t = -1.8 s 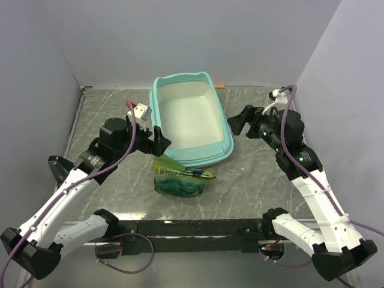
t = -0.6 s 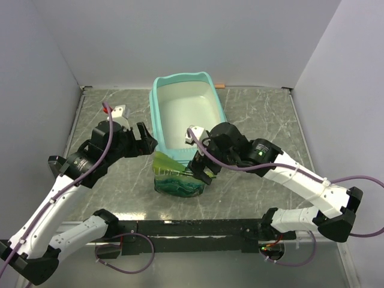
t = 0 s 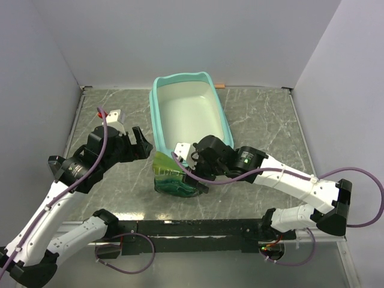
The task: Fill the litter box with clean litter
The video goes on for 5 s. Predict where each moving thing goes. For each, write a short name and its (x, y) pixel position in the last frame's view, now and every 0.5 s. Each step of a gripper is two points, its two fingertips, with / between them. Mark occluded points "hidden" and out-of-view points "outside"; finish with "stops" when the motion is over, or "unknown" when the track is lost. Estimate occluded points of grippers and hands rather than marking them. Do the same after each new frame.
black bag clip: (195, 174) hidden hidden hidden (263, 139) (262, 148) (257, 149) (256, 149) (256, 149) (256, 149) hidden
robot's left gripper: (131, 149)/(151, 146) (132, 148)/(153, 146) (133, 148)/(153, 145) (135, 148)/(155, 146) (139, 148)/(159, 148) (145, 151)/(163, 153) (146, 151)/(164, 154) (140, 154)/(160, 155) (157, 156)/(173, 155) (172, 157)/(174, 157) (169, 158)/(169, 158)
robot's right gripper: (193, 185)/(199, 164) (198, 173)/(198, 173) (204, 167)/(204, 167) (246, 137)/(247, 136) (267, 131)/(269, 131) (264, 146)/(266, 147) (259, 146)/(268, 153) (231, 126)/(245, 129) (228, 141)/(242, 141) (227, 145)/(240, 144) (208, 153)/(218, 145)

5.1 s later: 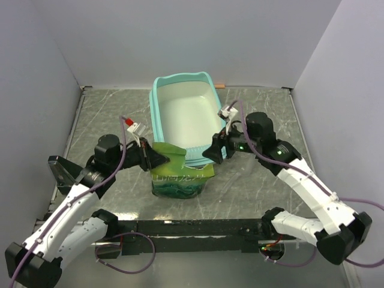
green litter bag: (179, 173) (178, 176) (178, 176) (174, 174) (173, 170) (173, 173) (164, 169) (161, 173) (161, 176) stops
robot's left gripper: (169, 159)/(169, 159) (167, 164)/(167, 164) (167, 164)/(167, 164) (146, 138)/(156, 146) (106, 138)/(123, 138) (106, 139)/(124, 139) (105, 140)/(123, 140) (105, 140)/(123, 140) (108, 140)/(125, 140) stops
robot's right gripper: (203, 153)/(212, 143) (189, 160)/(187, 146) (178, 181)/(174, 168) (169, 171)/(169, 171) (166, 159)/(166, 159) (165, 162)/(165, 162) (157, 150)/(157, 150) (152, 171)/(161, 157) (182, 156)/(182, 156) (177, 175)/(177, 175) (173, 174)/(173, 174)

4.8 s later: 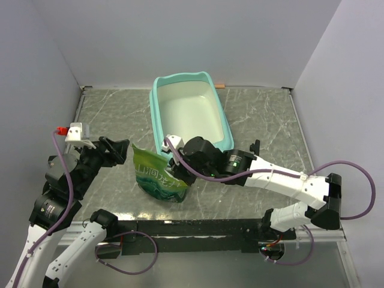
clear plastic scoop: (238, 174) (238, 174) (238, 174) (238, 174) (238, 174) (238, 174) (238, 174) (238, 174) hidden (205, 161) (180, 187)
robot's left gripper: (111, 140)/(128, 140) (111, 140)/(128, 140) (112, 141)/(129, 141) (113, 141)/(130, 141) (113, 140)/(132, 141) (112, 141)/(133, 143) (116, 142)/(135, 145) (116, 144)/(136, 147) (110, 139)/(131, 142) (130, 139)/(145, 157) (148, 154)/(151, 181)
robot's right gripper: (174, 175)/(174, 175) (176, 174)/(176, 174) (166, 190)/(176, 172) (169, 188)/(180, 169) (204, 165)/(225, 159) (219, 175)/(240, 181) (217, 179)/(234, 187) (224, 187)/(226, 188) (220, 174)/(224, 175) (221, 194)/(224, 190) (211, 215)/(211, 210)

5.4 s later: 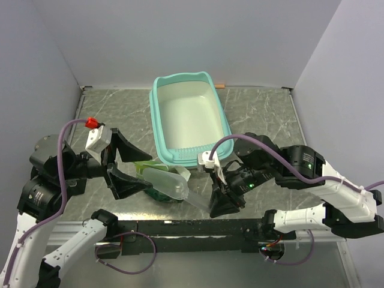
clear plastic scoop: (175, 188) (174, 185) (173, 179) (171, 165) (169, 160) (167, 164) (167, 164) (167, 164) (169, 165) (185, 148) (201, 157)
robot's left gripper: (152, 158)/(153, 183) (156, 163)/(156, 175) (156, 164)/(156, 164) (150, 155)/(150, 155) (137, 157)/(137, 157) (139, 159)/(139, 159) (138, 159)/(138, 159) (138, 159)/(138, 159) (139, 159)/(140, 161) (131, 144)/(145, 159) (135, 140)/(150, 157)
robot's right gripper: (210, 214)/(209, 209) (206, 212)/(205, 206) (205, 213)/(205, 194) (207, 183)/(216, 159) (189, 165)/(197, 148) (184, 173)/(184, 156) (183, 173)/(184, 161) (186, 169)/(187, 162) (188, 171)/(188, 166) (203, 156)/(206, 152) (223, 163)/(227, 160)

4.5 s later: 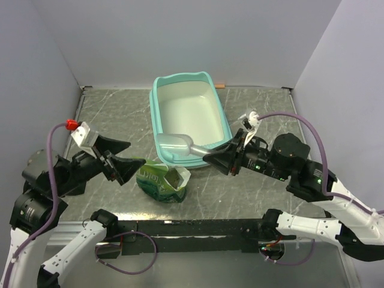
green litter bag: (161, 179) (161, 180) (162, 180) (163, 182) (160, 183) (160, 184) (159, 186) (159, 188) (162, 190) stops
clear plastic scoop: (186, 147) (201, 157) (216, 167) (218, 172) (203, 174) (190, 175) (182, 172) (178, 170) hidden hidden hidden
robot's left gripper: (131, 144)/(145, 159) (135, 140)/(150, 157) (138, 155)/(151, 172) (139, 159)/(151, 175) (145, 164)/(145, 164) (144, 168)/(144, 168) (142, 171)/(142, 171) (144, 175)/(144, 175) (154, 175)/(154, 175) (161, 178)/(161, 178) (163, 177)/(163, 177)
robot's right gripper: (203, 156)/(206, 152) (223, 163)/(227, 160) (229, 173)/(232, 170) (229, 175)/(233, 171) (218, 176)/(221, 173) (204, 173)/(207, 170) (191, 173)/(195, 171) (185, 169)/(189, 167) (184, 177)/(188, 175) (180, 187)/(183, 186) (179, 190)/(181, 190)

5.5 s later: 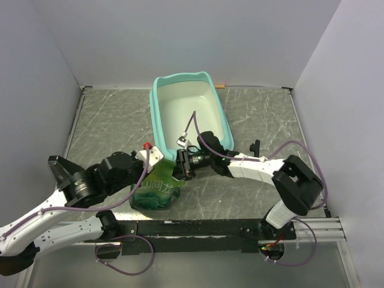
green litter bag: (156, 187) (145, 184) (148, 183) (151, 183) (153, 183) (154, 182) (155, 182) (155, 182) (155, 182) (154, 180) (153, 179)
clear plastic scoop: hidden hidden hidden (172, 178) (176, 177) (181, 177) (186, 178) (190, 180) (193, 181) stops
robot's left gripper: (152, 165)/(152, 165) (142, 165)/(142, 165) (150, 164)/(150, 164) (152, 164)/(152, 164) (152, 162)/(152, 162) (151, 162)/(151, 162) (155, 162)/(155, 162) (156, 162)/(156, 162) (155, 162)/(155, 162) (151, 159)/(151, 159) (149, 157)/(149, 157)
robot's right gripper: (165, 182)/(167, 183) (155, 181)/(157, 182) (174, 181)/(176, 181) (182, 179)/(184, 180) (190, 177)/(192, 178) (196, 177)/(197, 178) (201, 179)/(202, 180) (206, 182)/(207, 183) (211, 185)/(212, 186) (214, 186)/(215, 188) (216, 184)/(217, 186)

